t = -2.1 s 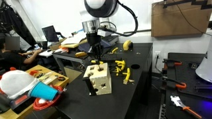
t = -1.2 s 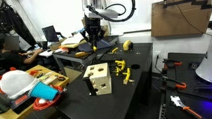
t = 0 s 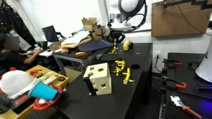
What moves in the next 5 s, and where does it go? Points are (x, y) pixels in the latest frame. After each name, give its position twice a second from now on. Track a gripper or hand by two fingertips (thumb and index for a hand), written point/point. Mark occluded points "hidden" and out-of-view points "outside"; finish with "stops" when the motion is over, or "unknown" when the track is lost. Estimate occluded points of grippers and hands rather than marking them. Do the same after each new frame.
yellow T-handle hex key: (115, 50) (110, 44) (105, 39) (104, 39) (103, 39) (105, 38) (108, 40) (109, 41) stops
hand on the right: (39, 50)/(42, 50) (41, 50)/(44, 49) (43, 49)/(46, 49) (39, 50)/(42, 50) (36, 51)/(39, 51) (35, 52)/(38, 51) stops
gripper: (116, 48)/(114, 48) (111, 42)/(109, 42) (106, 38)/(104, 38) (104, 37)/(102, 36) (104, 38)/(103, 37) (107, 37)/(105, 37) (110, 39)/(108, 39) (110, 42)/(109, 42) (110, 42)/(109, 42) (110, 42)/(109, 42) (109, 40)/(108, 39)

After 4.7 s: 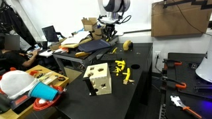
yellow T-handle hex key: (108, 41) (109, 42) (110, 46) (110, 48) stops
hand on the right: (34, 51)/(37, 50) (34, 51)/(37, 50) (35, 51)/(38, 49) (35, 51)/(39, 49) (37, 50)/(41, 49) (40, 50)/(44, 50) (39, 50)/(42, 50) (38, 50)/(41, 49) (38, 50)/(41, 49) (37, 51)/(40, 50) (35, 51)/(38, 50)
gripper: (109, 41)/(108, 40) (110, 41)/(109, 41) (112, 45)/(110, 45) (112, 47)/(111, 47) stops

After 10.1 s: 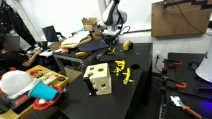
yellow T-handle hex key: (109, 50) (109, 50) (111, 51) (114, 51) stops
gripper: (111, 49)/(110, 49) (110, 50)/(109, 49) (112, 51)/(111, 50) (115, 51)/(108, 50) (116, 45)/(107, 45) (115, 38)/(106, 39) (117, 34)/(108, 37) (121, 33)/(113, 37) (120, 26)/(112, 29) (118, 16)/(110, 19) (117, 13)/(110, 16)

